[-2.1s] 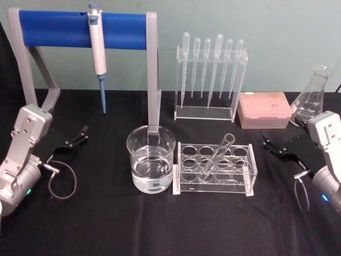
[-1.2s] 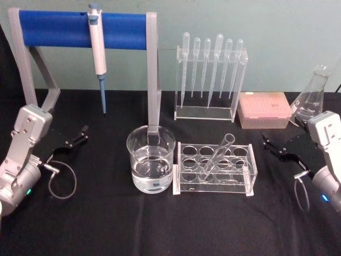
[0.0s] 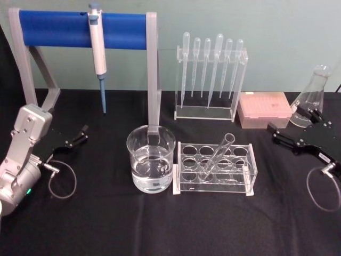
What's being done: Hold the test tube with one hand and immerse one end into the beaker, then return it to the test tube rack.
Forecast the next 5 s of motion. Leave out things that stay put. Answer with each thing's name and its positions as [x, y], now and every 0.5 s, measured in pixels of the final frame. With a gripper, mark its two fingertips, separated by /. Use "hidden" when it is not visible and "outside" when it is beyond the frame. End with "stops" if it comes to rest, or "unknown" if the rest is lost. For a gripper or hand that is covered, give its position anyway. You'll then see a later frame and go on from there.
glass test tube: [217, 157] [217, 157] [217, 157] [217, 157] [217, 157] [217, 157] [217, 157] [217, 155] [218, 145] [216, 132] [217, 113]
robot's right gripper: [270, 129]/[298, 111] [251, 169]/[265, 143] [229, 181]/[242, 152] [216, 168]/[230, 140] [209, 162]/[222, 135] [210, 159]/[221, 138] [214, 153]/[219, 144] [215, 152]/[219, 145] [214, 139]/[217, 132] [212, 123]/[215, 115] [213, 102]/[216, 95]

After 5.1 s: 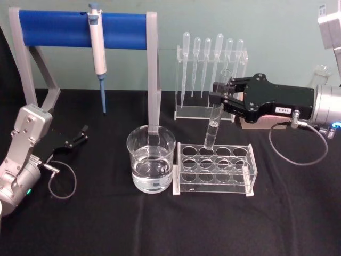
glass test tube: [217, 109] [217, 108] [217, 108] [217, 108] [217, 108] [217, 108] [217, 108] [216, 96] [186, 84] [170, 96] [161, 113]
robot's right gripper: [212, 100]/[215, 92] [212, 98]/[215, 91] [212, 98]/[215, 91] [212, 98]/[215, 91] [212, 98]/[215, 91] [212, 98]/[215, 91] [212, 98]/[215, 91] [213, 88]/[216, 80] [180, 72]/[183, 63] [160, 85]/[162, 77] [154, 104]/[157, 96]

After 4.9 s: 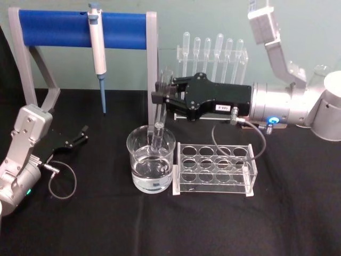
glass test tube: [161, 110] [159, 128] [158, 139] [157, 143] [156, 147] stops
robot's right gripper: [155, 100]/[158, 92] [152, 118]/[155, 110] [151, 132]/[154, 125] [150, 135]/[153, 127] [149, 141]/[152, 133] stops

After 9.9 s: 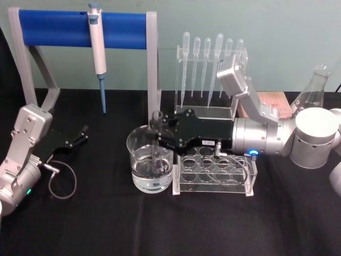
glass test tube: [157, 142] [156, 105] [187, 78] [221, 88] [227, 116] [228, 131] [224, 136] [220, 140] [217, 147] [216, 152] [215, 154]
robot's right gripper: [150, 137]/[152, 129] [150, 96]/[153, 88] [181, 56]/[185, 48] [226, 83]/[229, 74] [228, 112]/[231, 103] [224, 125]/[228, 116] [220, 128]/[223, 120] [216, 133]/[220, 125] [213, 142]/[216, 134] [211, 148]/[214, 140] [209, 150]/[215, 136]

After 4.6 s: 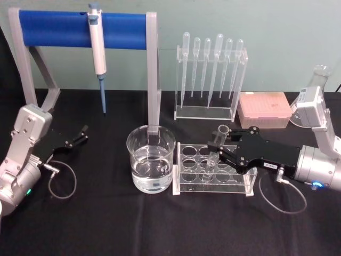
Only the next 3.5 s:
robot's right gripper: [211, 147]/[214, 140] [208, 151]/[215, 134] [222, 118]/[242, 92] [261, 95]/[293, 83] [272, 113]/[305, 106] [270, 117]/[303, 109] stops

